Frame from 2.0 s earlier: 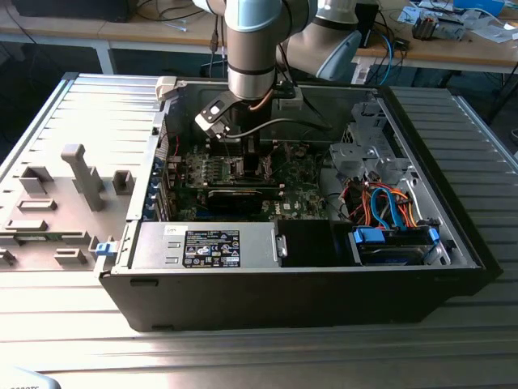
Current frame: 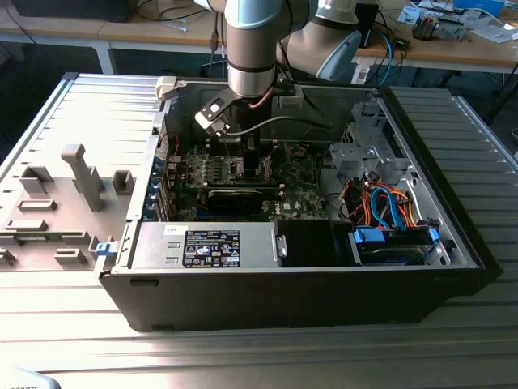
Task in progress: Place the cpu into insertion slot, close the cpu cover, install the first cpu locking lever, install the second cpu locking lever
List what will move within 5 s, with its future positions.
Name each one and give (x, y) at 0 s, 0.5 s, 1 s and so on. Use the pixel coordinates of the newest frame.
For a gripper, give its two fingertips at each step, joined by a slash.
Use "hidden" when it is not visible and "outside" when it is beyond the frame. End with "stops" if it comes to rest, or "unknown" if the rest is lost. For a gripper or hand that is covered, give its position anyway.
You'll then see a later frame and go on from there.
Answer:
gripper: (250, 176)/(249, 159) (250, 175)/(249, 158) (250, 170)/(249, 158) (250, 166)/(249, 162) (250, 165)/(250, 165) (251, 166)/(251, 165) (251, 162)/(251, 162) (252, 157)/(252, 157) stops

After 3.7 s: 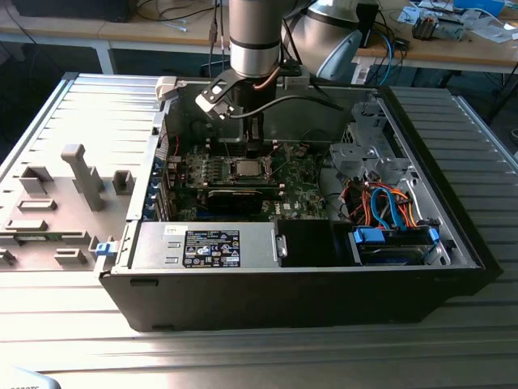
gripper: (252, 157)/(252, 157) (252, 157)/(252, 157) (252, 157)/(252, 157) (255, 157)/(254, 157) (261, 157)/(261, 157) (266, 149)/(266, 149) (267, 141)/(267, 141) (273, 140)/(273, 140) (288, 141)/(288, 141) (298, 144)/(298, 143) (298, 149)/(298, 148)

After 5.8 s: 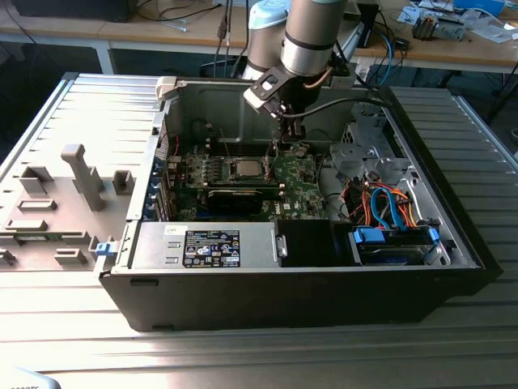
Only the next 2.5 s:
metal CPU socket cover: (271, 157) (262, 159) (252, 164) (249, 168) stops
gripper: (283, 148)/(283, 148) (277, 148)/(277, 148) (274, 148)/(274, 148) (267, 152)/(267, 152) (260, 156)/(260, 156) (251, 160)/(251, 160)

